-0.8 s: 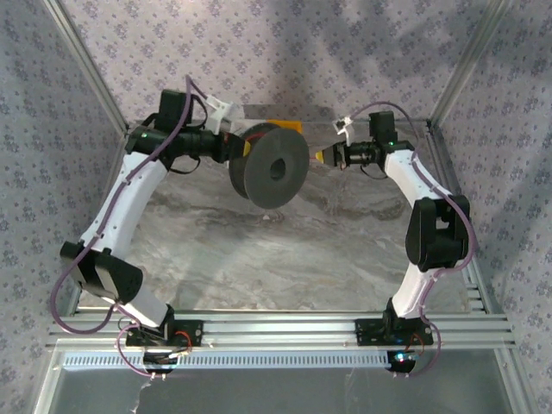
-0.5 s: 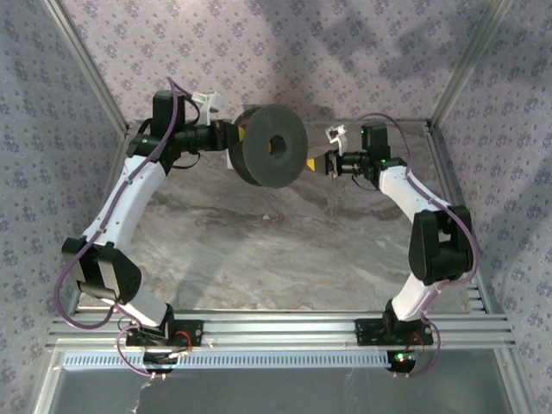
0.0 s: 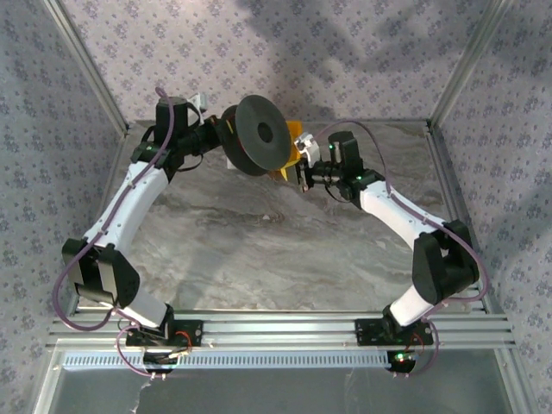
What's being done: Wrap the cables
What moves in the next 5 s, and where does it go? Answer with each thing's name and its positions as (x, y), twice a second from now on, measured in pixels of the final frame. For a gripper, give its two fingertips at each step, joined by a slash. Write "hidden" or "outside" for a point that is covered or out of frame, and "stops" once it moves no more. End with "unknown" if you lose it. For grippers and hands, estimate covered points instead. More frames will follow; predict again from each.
dark grey spool: (256, 135) (252, 142) (257, 142) (261, 141) (265, 139) (259, 139) (279, 157) (287, 167) (287, 181) (286, 195) (285, 210)
thin red cable: (253, 141) (249, 147) (252, 147) (255, 144) (257, 140) (254, 140) (274, 152) (282, 159) (283, 173) (283, 189) (284, 204)
robot's left gripper: (229, 128)/(230, 128) (226, 131)/(227, 131) (235, 141)/(236, 140) (237, 139)/(238, 138) (237, 136)/(238, 135) (228, 136)/(229, 136) (260, 138)/(260, 138) (267, 147)/(267, 147) (251, 151)/(263, 150) (201, 142)/(225, 139) (183, 168)/(210, 163)
robot's right gripper: (281, 171)/(281, 171) (270, 181)/(270, 181) (258, 174)/(258, 174) (258, 164)/(259, 164) (250, 159)/(260, 155) (283, 166)/(310, 152) (319, 157)/(338, 156) (307, 160)/(317, 157) (307, 164)/(307, 164) (310, 181)/(311, 181) (298, 198)/(299, 198)

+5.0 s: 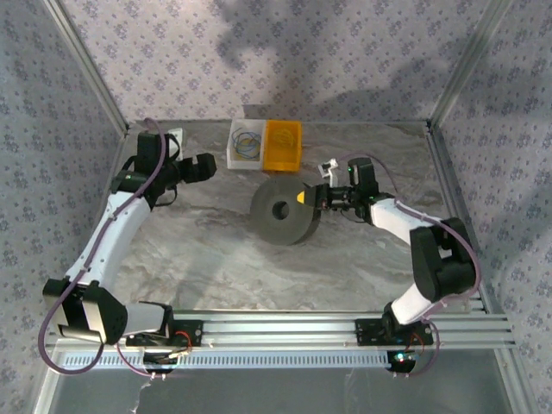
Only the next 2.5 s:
dark grey spool: (285, 210) (274, 215) (273, 221) stops
thin red cable: (284, 204) (274, 211) (273, 216) stops
robot's left gripper: (183, 168)/(211, 163) (174, 177)/(205, 172) (173, 182)/(204, 176) (156, 197)/(189, 194) (147, 207)/(175, 201) (149, 206)/(179, 200)
robot's right gripper: (298, 198)/(299, 198) (290, 202)/(291, 202) (294, 209)/(309, 212) (350, 181)/(382, 175) (369, 201)/(399, 202) (368, 196)/(397, 197)

